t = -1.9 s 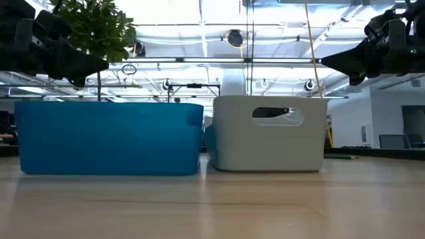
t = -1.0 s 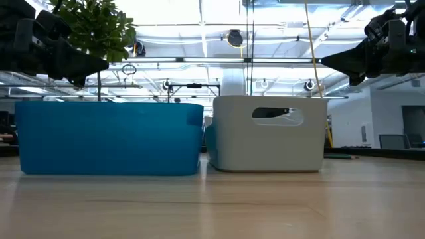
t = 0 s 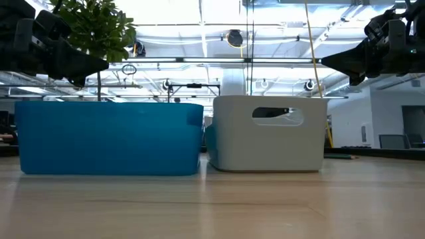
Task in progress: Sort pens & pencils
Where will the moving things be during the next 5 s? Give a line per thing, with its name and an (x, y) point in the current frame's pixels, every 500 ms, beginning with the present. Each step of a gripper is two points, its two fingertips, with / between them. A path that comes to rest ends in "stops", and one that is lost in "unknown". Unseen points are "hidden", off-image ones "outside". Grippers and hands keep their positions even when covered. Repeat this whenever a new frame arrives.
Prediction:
robot's left gripper: (109, 67)/(107, 65) (109, 67)/(107, 65) (109, 67)/(107, 65) (109, 67)/(107, 65) (109, 67)/(107, 65) (109, 67)/(107, 65) (112, 57)/(111, 55) (132, 15)/(132, 15) (137, 13)/(137, 13) (137, 18)/(137, 17) (137, 18)/(136, 18)
robot's right gripper: (324, 70)/(324, 70) (324, 70)/(324, 70) (324, 70)/(324, 70) (324, 70)/(324, 70) (324, 70)/(324, 70) (324, 53)/(324, 53) (330, 19)/(330, 19) (295, 66)/(295, 66) (304, 129)/(312, 128) (299, 142)/(306, 141) (303, 150)/(311, 149)

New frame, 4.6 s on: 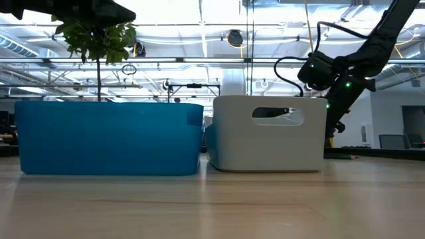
black pen: (327, 156) (327, 156) (327, 156) (327, 156) (327, 156) (327, 156) (327, 156) (323, 137) (274, 81) (250, 38) (238, 33)
robot's left gripper: (137, 18)/(137, 18) (136, 20)/(136, 20) (136, 23)/(136, 23) (136, 23)/(136, 23) (136, 24)/(136, 24) (136, 24)/(135, 24) (136, 25)/(135, 23) (134, 30)/(134, 29) (156, 37)/(156, 35) (180, 29)/(180, 29) (180, 20)/(180, 20)
robot's right gripper: (300, 144)/(307, 143) (303, 148)/(310, 147) (299, 134)/(306, 134) (308, 144)/(316, 142) (311, 146)/(318, 145) (319, 152)/(323, 151) (324, 154)/(325, 154) (310, 129)/(311, 129) (271, 74)/(271, 75) (248, 30)/(247, 31) (231, 25)/(231, 26)

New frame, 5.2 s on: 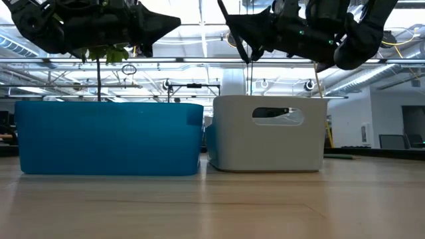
black pen: (232, 31) (232, 24) (232, 18) (231, 12) (230, 13) (228, 15) (226, 17) (200, 19) (174, 22) (160, 43) (155, 77)
robot's left gripper: (180, 21)/(180, 21) (174, 26)/(174, 26) (177, 24)/(176, 23) (198, 27)/(197, 16) (231, 29)/(232, 17) (235, 20)/(236, 7) (235, 25)/(236, 21) (235, 31)/(235, 29) (195, 38)/(195, 37) (159, 33)/(158, 31) (151, 90)/(150, 90)
robot's right gripper: (232, 24)/(231, 25) (230, 32)/(230, 32) (228, 31)/(228, 32) (230, 4)/(230, 5) outside (224, 5)/(224, 6) (222, 8)/(222, 8) (222, 10)/(220, 15) (248, 20)/(246, 29) (271, 36)/(266, 42) (270, 38)/(266, 43)

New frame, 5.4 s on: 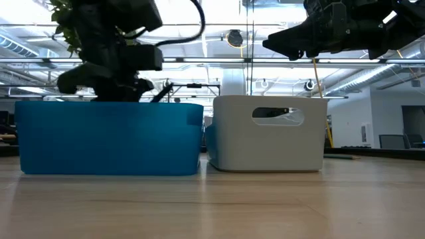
robot's left gripper: (136, 134)/(134, 135) (146, 132)/(139, 133) (159, 64)/(158, 62) (135, 39)/(134, 33) (135, 36)/(134, 30) (135, 37)/(134, 31) (135, 38)/(133, 31) stops
robot's right gripper: (270, 39)/(266, 44) (270, 40)/(266, 45) (270, 40)/(266, 45) (270, 37)/(266, 42) (270, 38)/(266, 43) (310, 86)/(302, 97) outside outside outside outside outside

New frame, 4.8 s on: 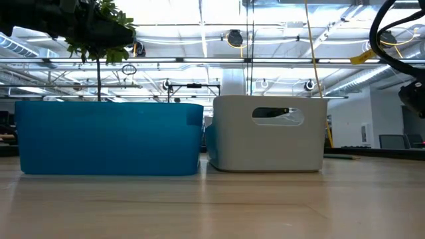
black pen: hidden hidden hidden hidden hidden hidden hidden (344, 121) (257, 66) (250, 50) (250, 50)
robot's left gripper: (134, 41)/(133, 34) (134, 41)/(133, 34) (134, 41)/(133, 34) (134, 42)/(133, 35) (134, 42)/(133, 35) (134, 42)/(133, 35) (134, 42)/(133, 35) (134, 41)/(133, 35) (145, 25)/(143, 18) (166, 28)/(164, 21) (164, 27)/(161, 19)
robot's right gripper: outside outside outside outside outside outside outside (320, 105)/(320, 105) (257, 47)/(257, 48) (252, 31)/(252, 32) (251, 31)/(251, 31)

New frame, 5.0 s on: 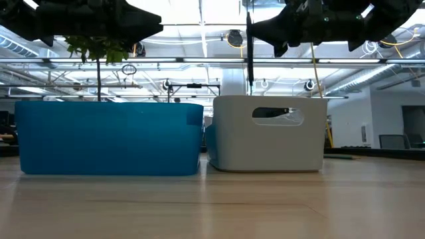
black pen: (250, 50) (226, 43) (218, 39) (217, 40) (209, 42) (197, 42) (148, 27) (143, 36) (148, 83) (151, 111) hidden
robot's left gripper: (164, 27)/(161, 19) (197, 47)/(197, 40) (220, 44)/(220, 36) (225, 46)/(226, 38) (221, 42)/(221, 40) (200, 43)/(200, 42) (154, 30)/(154, 28) (148, 40)/(148, 38) (144, 109)/(143, 108) (144, 125)/(139, 123) (156, 91)/(155, 88)
robot's right gripper: (251, 31)/(251, 31) (225, 28)/(225, 28) (224, 22)/(224, 22) (224, 23)/(224, 24) (224, 24)/(224, 25) (234, 25)/(231, 36) (266, 9)/(259, 20) stops

